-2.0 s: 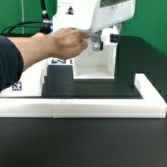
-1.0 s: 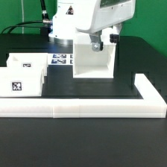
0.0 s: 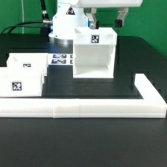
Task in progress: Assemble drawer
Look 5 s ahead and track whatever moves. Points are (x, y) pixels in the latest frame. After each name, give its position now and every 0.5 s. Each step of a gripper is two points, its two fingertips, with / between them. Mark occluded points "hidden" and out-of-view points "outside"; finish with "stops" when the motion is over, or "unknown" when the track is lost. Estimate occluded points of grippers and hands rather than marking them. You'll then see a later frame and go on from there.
white drawer housing: (94, 52) (94, 52) (94, 52) (94, 52) (95, 52) (95, 55) (96, 59) (101, 69) (104, 70) (107, 69) (109, 68)
gripper: (96, 28)/(117, 27) (97, 26)/(120, 26) (99, 30)/(123, 30) (102, 37)/(124, 37) (112, 37)/(115, 37) (113, 37)/(114, 37) (115, 41)/(116, 41) (123, 53)/(125, 53) (125, 54)/(127, 54) (134, 53)/(136, 53) (132, 51)/(134, 51)

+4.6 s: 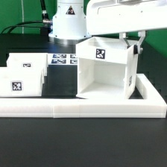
white drawer housing: (107, 68) (110, 67) (114, 67) (120, 67) (125, 74) (128, 75) stops
gripper: (133, 53)/(135, 53) (129, 50)/(131, 50) (130, 49)/(131, 49) (130, 53)/(131, 53) (138, 61)/(139, 62) (139, 64)/(140, 64) (136, 61)/(146, 63) (130, 55)/(146, 55) (116, 43)/(137, 39) (89, 41)/(120, 38) (74, 41)/(107, 38)

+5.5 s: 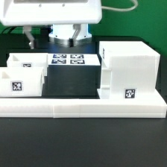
white drawer with knob: (20, 81) (20, 81) (20, 81) (20, 81) (20, 81) (20, 81) (19, 82) (20, 82) (22, 79) (26, 74) (33, 77)
gripper: (36, 49)/(67, 47) (32, 50)/(62, 49) (25, 67)/(53, 67) (25, 68)/(53, 67) (25, 79)/(52, 78) (25, 82)/(51, 81) (29, 82)/(47, 82) (39, 82)/(41, 82) (39, 82)/(41, 82) (42, 74)/(44, 74) (48, 74)/(49, 74)

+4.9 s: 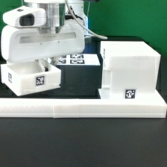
white drawer with knob: (31, 77) (39, 79) (53, 83) (65, 85) (69, 86) (71, 82) (61, 80) (65, 86) (66, 88) (69, 89) (80, 91)
gripper: (46, 75)/(48, 74) (48, 74)/(49, 74) (55, 78)/(56, 77) (60, 79)/(60, 78) (66, 79)/(67, 78) (70, 74)/(70, 73) (61, 75)/(61, 75) (62, 79)/(63, 79) (63, 82)/(64, 82) (67, 84)/(67, 83) (71, 86)/(71, 85)

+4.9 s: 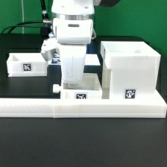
white drawer with knob: (80, 91) (82, 91) (83, 91) (81, 91) (80, 90) (82, 90) (87, 90) (88, 90) stops
gripper: (71, 86)/(71, 85) (75, 85)/(75, 84) (74, 85)/(74, 85) (74, 86)/(74, 86) (73, 85)/(73, 85) (76, 85)/(76, 84) (81, 85)/(81, 84) stops

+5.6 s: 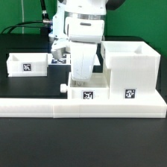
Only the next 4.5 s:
white drawer with knob: (87, 90) (87, 90) (88, 90) (89, 90) (91, 91) (92, 91) (92, 91) (92, 91) (92, 91) (94, 91)
gripper: (79, 86)/(79, 85) (78, 86)/(78, 85) (79, 85)/(79, 84) (81, 85)/(81, 84) (83, 86)/(83, 85) (83, 86)/(83, 81) (77, 77)/(77, 66) (66, 75)/(65, 64) (56, 87)/(56, 73) (65, 94)/(65, 79)

